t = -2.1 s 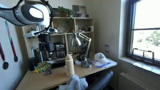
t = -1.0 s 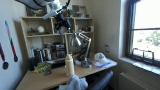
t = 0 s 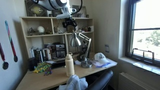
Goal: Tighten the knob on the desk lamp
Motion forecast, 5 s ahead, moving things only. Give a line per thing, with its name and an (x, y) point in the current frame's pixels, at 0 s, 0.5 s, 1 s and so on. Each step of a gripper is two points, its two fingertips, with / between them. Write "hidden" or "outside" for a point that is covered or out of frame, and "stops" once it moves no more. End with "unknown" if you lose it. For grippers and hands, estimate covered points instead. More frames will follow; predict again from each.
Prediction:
gripper: (75, 30)/(68, 31) (76, 31)/(69, 31) (75, 32)/(71, 33) (73, 32)/(73, 32) (75, 31)/(71, 32) (76, 30)/(69, 31) (77, 30)/(70, 31) (77, 31)/(71, 32) (75, 32)/(73, 32) stops

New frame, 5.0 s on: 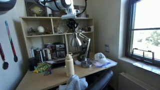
gripper: (75, 32)/(74, 32) (75, 32)/(74, 32) (75, 32)/(74, 32) (75, 32)/(74, 32) (75, 32)/(73, 32) (75, 32)/(74, 32) (76, 33)/(74, 33) (76, 33)/(75, 33) (77, 33)/(76, 33) stops

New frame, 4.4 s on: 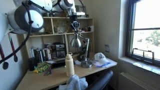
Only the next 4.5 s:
gripper: (78, 33)/(77, 33) (78, 33)/(77, 33) (77, 33)/(77, 33) (77, 33)/(77, 33) (75, 34)/(75, 34) (74, 34)/(74, 34) (74, 34)/(72, 34) (74, 30)/(69, 31) (74, 23)/(67, 24) (74, 21)/(66, 23)

